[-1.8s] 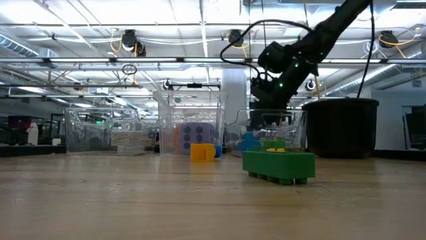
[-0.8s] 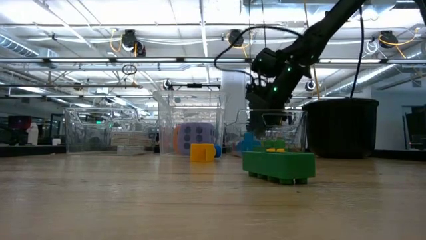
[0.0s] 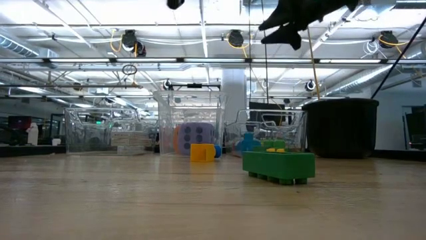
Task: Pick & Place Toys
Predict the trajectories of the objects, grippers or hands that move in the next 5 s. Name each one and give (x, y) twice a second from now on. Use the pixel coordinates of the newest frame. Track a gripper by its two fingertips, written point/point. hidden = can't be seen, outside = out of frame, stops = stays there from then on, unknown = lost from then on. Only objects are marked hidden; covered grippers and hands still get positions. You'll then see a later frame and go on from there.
robot's left gripper: outside (222, 22)/outside (218, 70)/(234, 55) (203, 120)/(219, 106) (205, 127)/(221, 109) (215, 148)/(228, 134) (214, 152)/(227, 139) (199, 143)/(212, 132) (199, 144)/(212, 133) (197, 145)/(209, 135) (196, 145)/(209, 136)
robot's right gripper: (259, 30)/(262, 42) (267, 33)/(267, 49) (279, 33)/(277, 52) (295, 39)/(293, 59) (292, 41)/(291, 60) (290, 43)/(289, 61) (289, 46)/(289, 63) stops

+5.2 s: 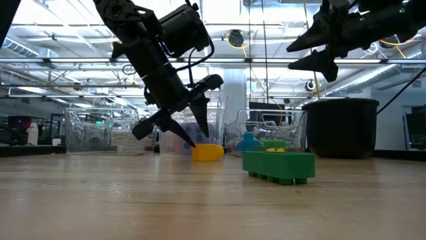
yellow single-stud block: (208, 152) (218, 152) (218, 149) (253, 109) (267, 41) (264, 37) (265, 29) (265, 28) (265, 27) (265, 25) (263, 8)
robot's left gripper: (196, 145)/(209, 136) (211, 154)/(222, 143) (215, 149)/(218, 147) (262, 91)/(263, 90) (264, 26)/(264, 26) (261, 27)/(261, 25) (261, 17)/(261, 16) (261, 16)/(261, 16) (262, 17)/(262, 13) (258, 16)/outside outside
robot's right gripper: (287, 50)/(289, 66) (285, 54)/(287, 70) (285, 55)/(287, 70) (285, 53)/(287, 69) (285, 4)/(279, 23) (274, 20)/(269, 37) (268, 25)/(264, 39) (267, 21)/(263, 34) (266, 24)/(264, 33) (265, 23)/(264, 32) (264, 20)/(264, 27)

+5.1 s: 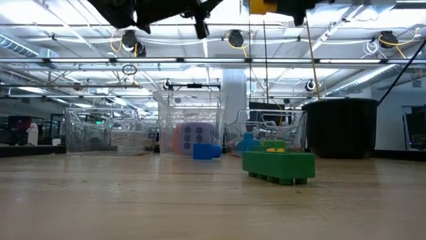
yellow single-stud block: (263, 4) (247, 31) (257, 82) (268, 105) (278, 119) (281, 132) (286, 144) (290, 149) stops
robot's right gripper: (263, 7)/(263, 14) (248, 23)/(249, 28) (260, 82)/(261, 85) (276, 105)/(276, 108) (280, 110)/(280, 112) (289, 131)/(289, 133) (286, 131)/(287, 133) (266, 98)/(270, 102) (229, 8)/(234, 20) outside/(226, 15) outside

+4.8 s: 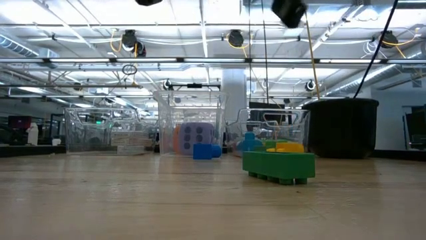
long green brick: (278, 167) (278, 167) (278, 167) (287, 165) (302, 161) (311, 155) hidden hidden hidden hidden hidden
robot's right gripper: outside outside (277, 39)/(282, 74) (255, 144)/(272, 152) (284, 174)/(299, 174) (293, 166)/(298, 166) (278, 3)/(279, 17) outside outside outside outside

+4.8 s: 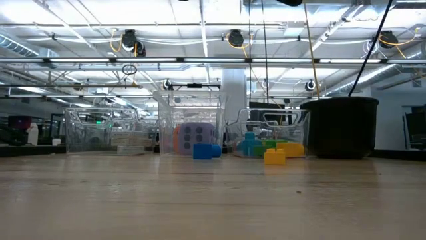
long green brick: hidden hidden hidden hidden hidden (224, 33) (225, 33) (226, 31) (227, 29) (230, 26) (243, 49)
robot's left gripper: outside outside outside outside (221, 28)/(224, 18) (218, 34)/(220, 26) (219, 33)/(221, 25) (220, 30)/(223, 21) (221, 29)/(223, 20) (221, 28)/(225, 8) (218, 10)/outside
robot's right gripper: outside outside outside outside outside outside (226, 13)/(231, 16) (224, 30)/(231, 30) (226, 31)/(230, 32) (225, 27)/(228, 28) (245, 44)/(249, 46)

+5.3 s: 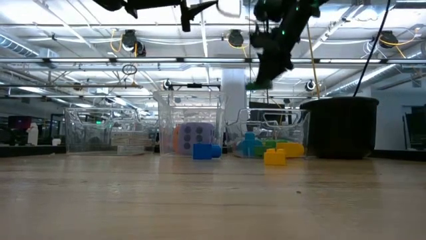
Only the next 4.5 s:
long green brick: (259, 85) (258, 120) (258, 129) (259, 137) (260, 140) stops
robot's left gripper: (218, 1)/outside outside outside outside outside outside outside outside outside outside
robot's right gripper: (258, 83)/(262, 85) (256, 118)/(261, 119) (254, 128)/(260, 129) (256, 137)/(264, 138) (248, 115)/(260, 118) (254, 43)/(261, 55) outside/(281, 8) outside outside outside

